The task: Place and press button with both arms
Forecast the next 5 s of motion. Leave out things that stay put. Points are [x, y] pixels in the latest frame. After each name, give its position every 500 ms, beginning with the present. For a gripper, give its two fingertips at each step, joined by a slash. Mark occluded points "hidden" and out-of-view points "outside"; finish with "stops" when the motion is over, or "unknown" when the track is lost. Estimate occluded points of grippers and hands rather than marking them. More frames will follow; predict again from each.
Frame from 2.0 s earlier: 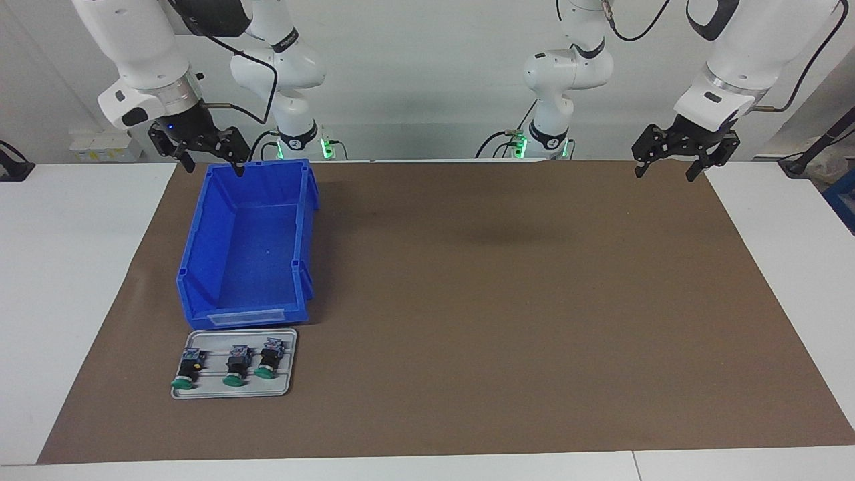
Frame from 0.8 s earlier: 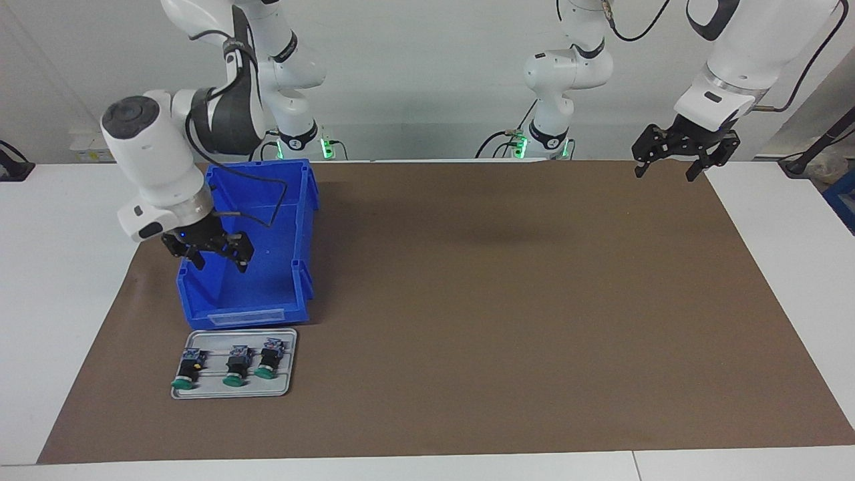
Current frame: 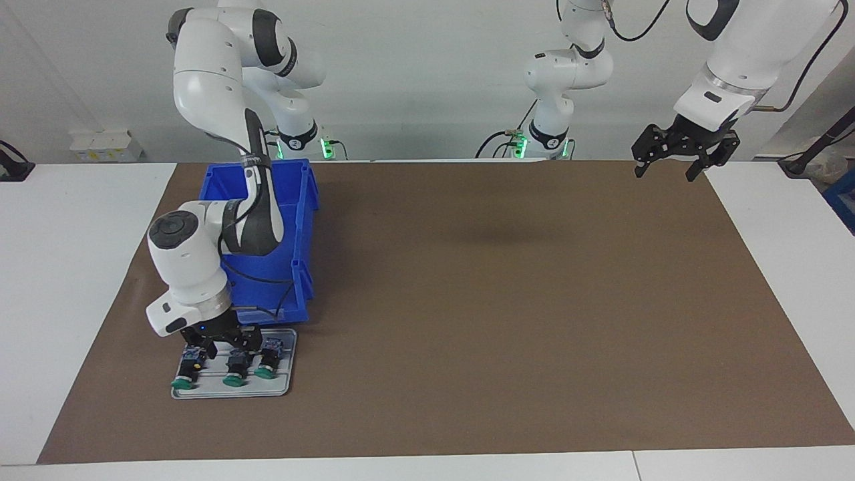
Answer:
green push button: [236, 366] [236, 366] [236, 366] [238, 364] [242, 353] [297, 323] [369, 301] [429, 284] [456, 279] stops
robot's right gripper: [215, 356]/[249, 358] [210, 363]/[243, 365] [222, 366]/[248, 368] [229, 366]/[247, 367] [229, 353]/[249, 354] [287, 319]/[306, 322] [362, 296]/[379, 304] [422, 278]/[434, 291] [454, 275]/[461, 288] [464, 268]/[467, 282] [460, 278]/[461, 292]

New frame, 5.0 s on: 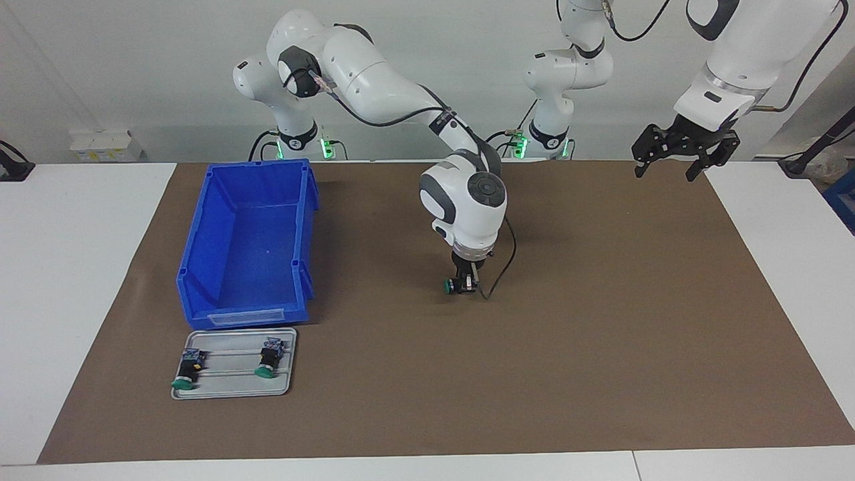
robot's left gripper: [641, 173]/[689, 176] [640, 173]/[688, 176] [640, 172]/[689, 178] [609, 172]/[657, 187] [579, 189]/[616, 215] [529, 216]/[553, 245] [485, 235]/[503, 265] [458, 250]/[476, 279] [447, 269]/[465, 296] [445, 277]/[464, 304] [444, 282]/[458, 301]
robot's right gripper: [460, 278]/[461, 292] [456, 278]/[457, 300] [428, 271]/[432, 296] [337, 241]/[350, 266] [249, 225]/[270, 244] [190, 227]/[218, 236] [181, 232]/[212, 234] [177, 206]/[210, 205] [163, 174]/[198, 172] [171, 179]/[206, 180] [169, 183]/[214, 184]

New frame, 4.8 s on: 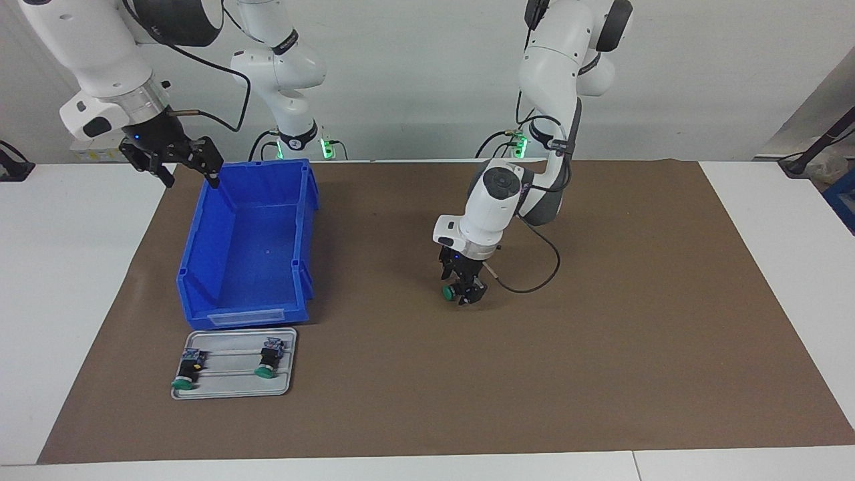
green push button: [460, 290] [456, 288] [466, 285] [510, 277] [541, 271] [525, 271] [510, 270] [495, 267] [481, 262] stops
robot's left gripper: [445, 280]/[462, 304] [446, 287]/[453, 297] [442, 290]/[450, 300] [497, 275]/[507, 286] [538, 271]/[547, 282] [546, 273]/[555, 285] [512, 274]/[521, 285] [480, 270]/[489, 280] [469, 263]/[477, 273] stops

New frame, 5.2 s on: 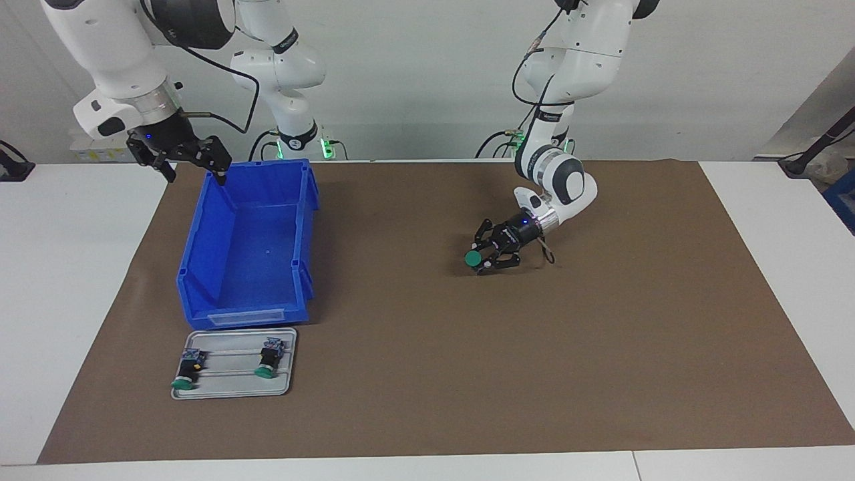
robot's left gripper: [468, 260]/[476, 270] [469, 260]/[476, 270] [469, 257]/[480, 271] [473, 256]/[486, 272] [472, 253]/[486, 272] [470, 250]/[484, 269] [475, 248]/[487, 268] [494, 246]/[506, 266] [522, 238]/[532, 259] [533, 220]/[545, 241] [533, 221]/[537, 226]

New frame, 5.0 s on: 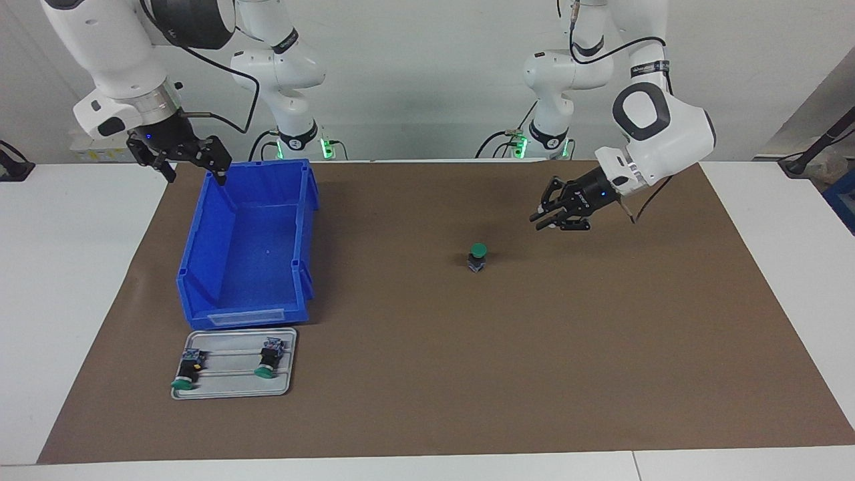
robot's left gripper: [533, 221]/[537, 225] [522, 231]/[522, 231] [499, 239]/[499, 239] [489, 244]/[489, 244] [480, 252]/[480, 252] [480, 252]/[480, 252] [489, 243]/[497, 245] [537, 224]/[577, 231] [615, 206]/[661, 209] [644, 183]/[694, 187] [628, 175]/[675, 180]
robot's right gripper: [174, 179]/[221, 182] [174, 179]/[221, 182] [174, 179]/[221, 182] [174, 179]/[221, 182] [174, 179]/[221, 182] [174, 179]/[221, 182] [174, 179]/[221, 182] [174, 179]/[221, 182] [174, 179]/[221, 182] [174, 179]/[221, 182] [213, 181]/[261, 182]

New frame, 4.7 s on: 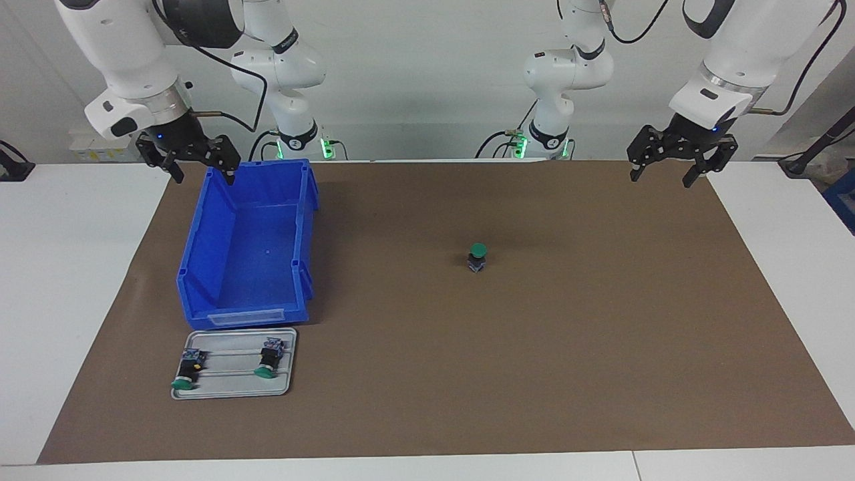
robot's right gripper: [182, 179]/[229, 182] [260, 179]/[307, 180] [355, 183]/[395, 187] [422, 211]/[459, 217] [456, 234]/[490, 238] [467, 255]/[500, 258] [463, 260]/[494, 263] stops

